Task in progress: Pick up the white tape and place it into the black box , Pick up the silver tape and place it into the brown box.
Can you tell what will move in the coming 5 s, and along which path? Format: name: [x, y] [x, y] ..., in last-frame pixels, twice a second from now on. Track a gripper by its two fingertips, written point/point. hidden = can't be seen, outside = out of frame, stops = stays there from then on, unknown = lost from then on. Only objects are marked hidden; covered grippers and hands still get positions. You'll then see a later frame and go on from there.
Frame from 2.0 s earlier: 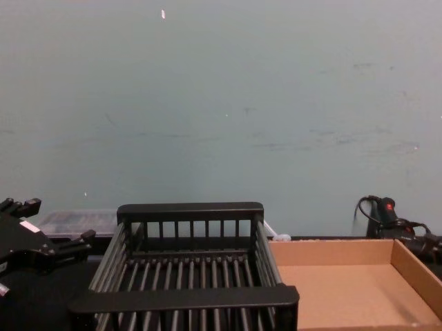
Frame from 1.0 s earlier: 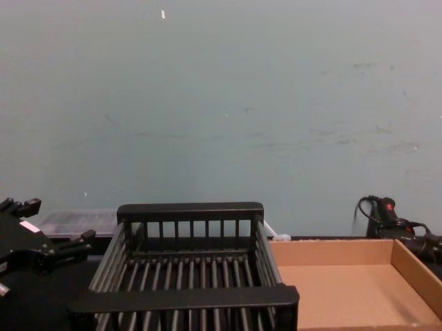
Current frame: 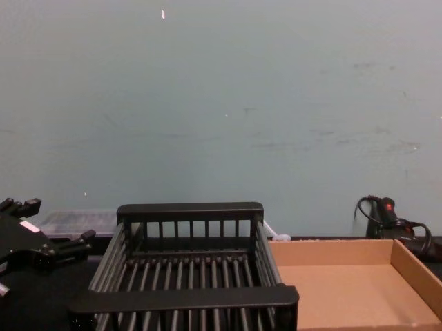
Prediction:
robot's right gripper: [437, 237]/outside outside outside outside outside outside outside outside outside outside outside

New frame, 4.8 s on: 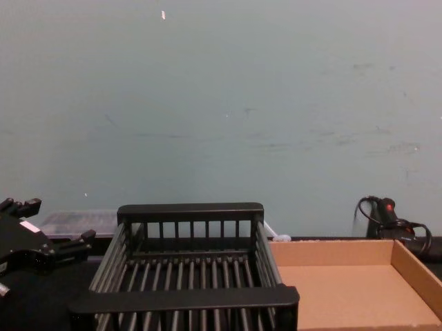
white tape roll: hidden hidden hidden [440, 318] [430, 296] [382, 269] [334, 242] [290, 217] [257, 211] [229, 212] [223, 235]
robot's right gripper: outside outside outside outside outside [441, 252]/outside [382, 226]/[386, 224] [313, 193]/[318, 192] [281, 188]/[286, 187] [250, 185]/[255, 184] [237, 197]/[241, 195]

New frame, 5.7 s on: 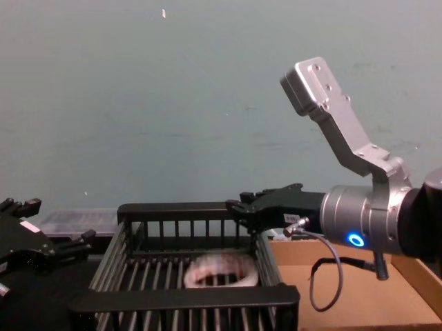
white tape roll: [221, 275] [225, 288] stops
robot's right gripper: [232, 200]/[242, 195] [220, 204]/[250, 191] [214, 207]/[258, 187] [222, 211]/[265, 190] [243, 210]/[290, 187] [300, 241]/[350, 215] [321, 288]/[369, 256] outside/[366, 303] outside outside outside

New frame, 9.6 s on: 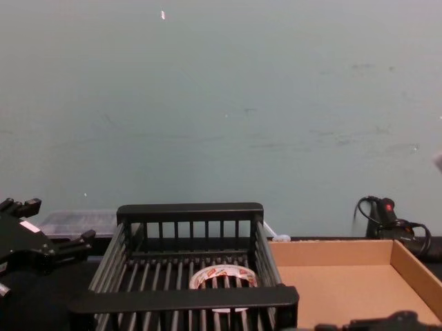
silver tape roll: hidden [291, 314] [295, 267] [309, 237] [320, 230] [327, 246] [331, 264] [330, 263] [336, 283] [342, 291] [342, 291]
robot's right gripper: outside/[316, 329] [300, 283]/[310, 277] [304, 236]/[315, 232] [321, 215]/[331, 213] [334, 211]/[344, 211] [341, 228]/[351, 228] [344, 246]/[354, 246] [343, 245]/[354, 245] [334, 245]/[359, 244] [324, 242]/[371, 237] [335, 241]/[389, 232]

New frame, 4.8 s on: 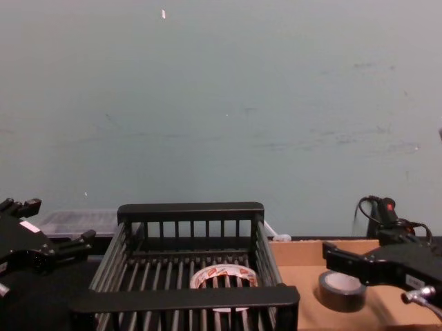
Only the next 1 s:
robot's right gripper: [329, 241]/[381, 232] [344, 242]/[401, 232] [365, 257]/[424, 244]

